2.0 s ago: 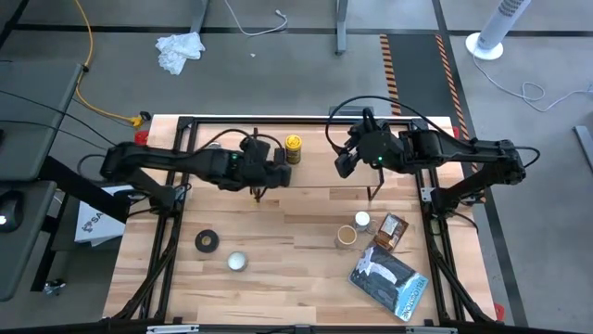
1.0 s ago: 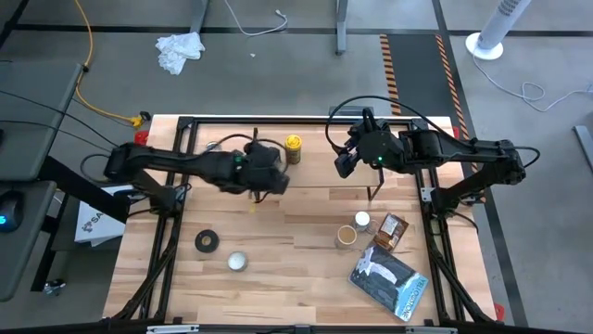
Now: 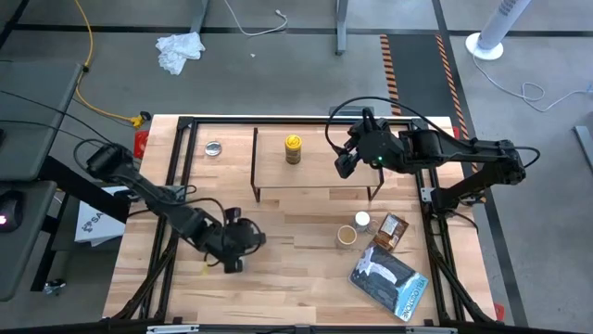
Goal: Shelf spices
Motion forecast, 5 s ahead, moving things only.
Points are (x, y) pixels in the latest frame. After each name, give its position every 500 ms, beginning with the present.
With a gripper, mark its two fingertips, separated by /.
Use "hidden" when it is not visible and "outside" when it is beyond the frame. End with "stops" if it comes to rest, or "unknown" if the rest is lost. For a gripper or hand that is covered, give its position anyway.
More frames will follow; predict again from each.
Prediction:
yellow-lidded spice jar: (293, 149) (293, 149) (293, 149) (293, 149) (293, 149) (292, 149) (291, 149) (295, 189) (301, 218) (305, 213) (307, 211)
robot's left gripper: (251, 239)/(251, 246) (252, 225)/(254, 237) (250, 222)/(251, 240) (240, 175)/(248, 193) (236, 148)/(246, 165) (233, 140)/(244, 155) (232, 142)/(244, 156) (229, 130)/(240, 146) (226, 125)/(238, 140) (235, 142)/(245, 156) (235, 141)/(246, 156)
robot's right gripper: (333, 146)/(347, 133) (332, 146)/(347, 134) (323, 148)/(335, 135) (301, 152)/(312, 137) (294, 147)/(303, 132) (285, 152)/(294, 137) (284, 150)/(291, 140) (282, 181)/(285, 168) (294, 221)/(301, 209) (301, 219)/(307, 207) (296, 220)/(304, 201)

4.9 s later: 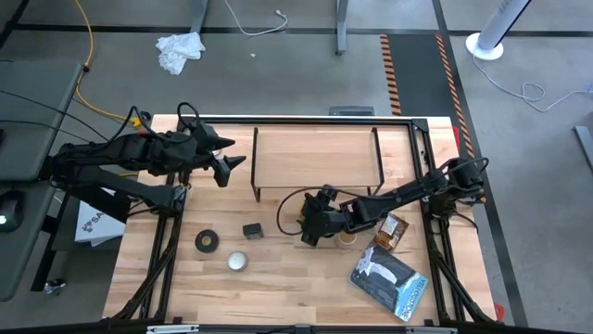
yellow-lidded spice jar: (307, 211) hidden (308, 211) (308, 211) (308, 211) (308, 211) (308, 211) (308, 211) (308, 211) (294, 212) (289, 213)
wooden shelf with black legs: (317, 160) (317, 160) (317, 160) (316, 159) (314, 154) (311, 148) (309, 142) stops
robot's left gripper: (235, 142)/(246, 157) (235, 140)/(245, 155) (274, 207)/(274, 208) (287, 205)/(287, 205) (284, 182)/(284, 182) (281, 168)/(281, 168) (280, 170)/(280, 170) (267, 208)/(267, 208) (240, 207)/(240, 207) (218, 194)/(218, 194) (213, 191)/(213, 191)
robot's right gripper: (297, 220)/(305, 202) (291, 219)/(297, 198) (340, 219)/(340, 218) (356, 208)/(356, 208) (350, 186)/(350, 186) (349, 167)/(349, 167) (347, 184)/(347, 184) (331, 198)/(331, 198) (320, 209)/(320, 209) (302, 210)/(302, 210) (296, 210)/(296, 210)

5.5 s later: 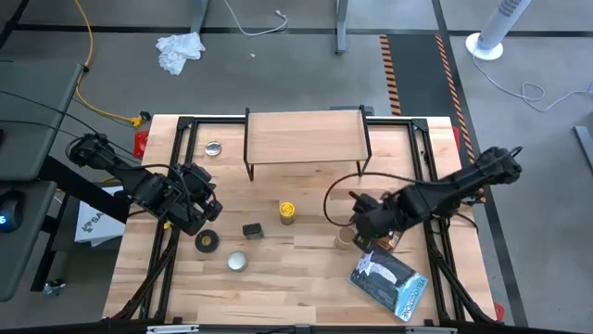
tan round container: (346, 237) (321, 244) (297, 251) (283, 255) stops
white-capped spice bottle: hidden hidden hidden hidden (341, 221) (310, 220) (304, 223) stops
robot's left gripper: (215, 185)/(215, 185) (215, 188)/(215, 188) (215, 189)/(215, 189) (215, 188)/(215, 188) (215, 190)/(215, 190) (215, 190)/(215, 190) (243, 202)/(243, 202) (280, 209)/(280, 209) (293, 210)/(293, 210) (295, 209)/(295, 209) (278, 215)/(278, 215)
robot's right gripper: (362, 226)/(363, 226) (356, 236)/(356, 236) (309, 236)/(309, 236) (368, 216)/(368, 216) (352, 224)/(352, 224) (324, 219)/(324, 219) (320, 225)/(320, 225) (317, 225)/(317, 225) (315, 224)/(315, 224) (310, 221)/(310, 221) (316, 217)/(316, 217)

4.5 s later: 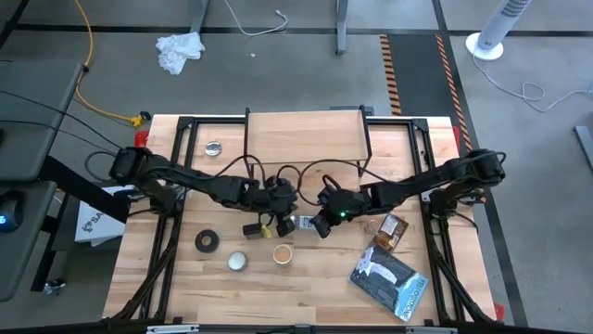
white-capped spice bottle: (305, 223) (305, 223) (305, 223) (305, 223) (305, 223) (302, 221) (293, 215) (284, 210) (280, 175) (278, 143) (284, 145)
robot's left gripper: (296, 209)/(296, 209) (279, 215)/(279, 215) (276, 210)/(276, 210) (272, 209)/(273, 211) (271, 207)/(273, 211) (270, 216)/(272, 221) (268, 223)/(271, 227) (268, 217)/(271, 221) (233, 167)/(236, 171) (256, 142)/(261, 154) (267, 148)/(266, 168)
robot's right gripper: (310, 221)/(310, 221) (316, 216)/(316, 216) (320, 222)/(320, 222) (315, 224)/(317, 208) (306, 234)/(305, 214) (299, 233)/(301, 214) (295, 232)/(297, 216) (281, 217)/(284, 206) (276, 162)/(281, 151) (272, 141)/(272, 129) (283, 142)/(278, 130)

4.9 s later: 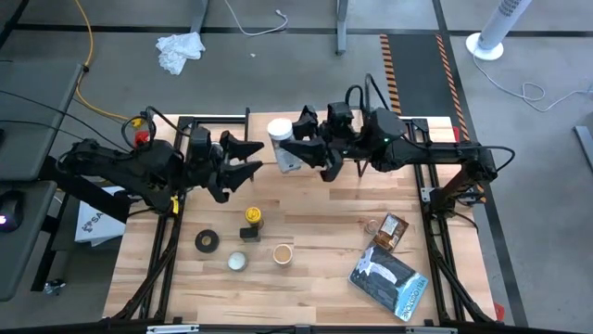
white-capped spice bottle: (284, 145) (282, 150) (281, 154) (280, 156) (270, 167) (295, 186) (296, 183) (296, 186) (296, 195) (295, 203) (295, 212)
robot's left gripper: (265, 146)/(264, 164) (280, 149)/(283, 174) (290, 147)/(294, 170) (284, 153)/(288, 167) (271, 166)/(274, 180) (290, 179)/(289, 193) (293, 177)/(293, 192) (295, 180)/(294, 195) (296, 181)/(295, 195) (264, 159)/(267, 186) (223, 155)/(232, 180)
robot's right gripper: (283, 140)/(277, 129) (279, 146)/(274, 135) (279, 154)/(274, 142) (286, 151)/(279, 131) (307, 166)/(308, 143) (305, 190)/(305, 166) (305, 198)/(304, 175) (297, 201)/(295, 178) (296, 194)/(295, 179) (312, 189)/(311, 175) (298, 215)/(297, 202)

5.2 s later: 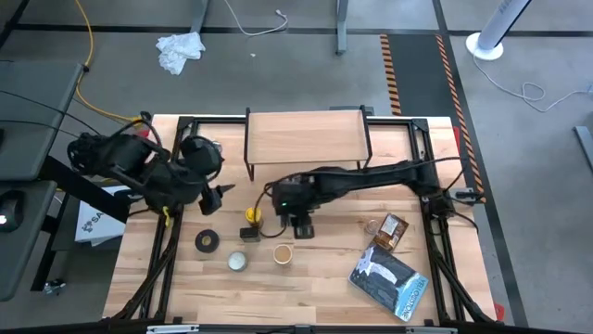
robot's left gripper: (224, 160)/(233, 184) (230, 165)/(239, 190) (231, 165)/(240, 190) (231, 165)/(241, 190) (231, 168)/(240, 193) (231, 168)/(239, 193) (231, 168)/(239, 193) (230, 167)/(238, 193) (230, 166)/(238, 192) (230, 159)/(241, 183) (231, 151)/(244, 174)
robot's right gripper: (293, 220)/(292, 208) (288, 229)/(288, 218) (287, 228)/(288, 217) (285, 229)/(287, 216) (283, 231)/(284, 218) (280, 231)/(280, 217) (282, 232)/(282, 215) (301, 223)/(302, 206) (336, 237)/(337, 224) (374, 253)/(374, 253) (369, 227)/(369, 227)

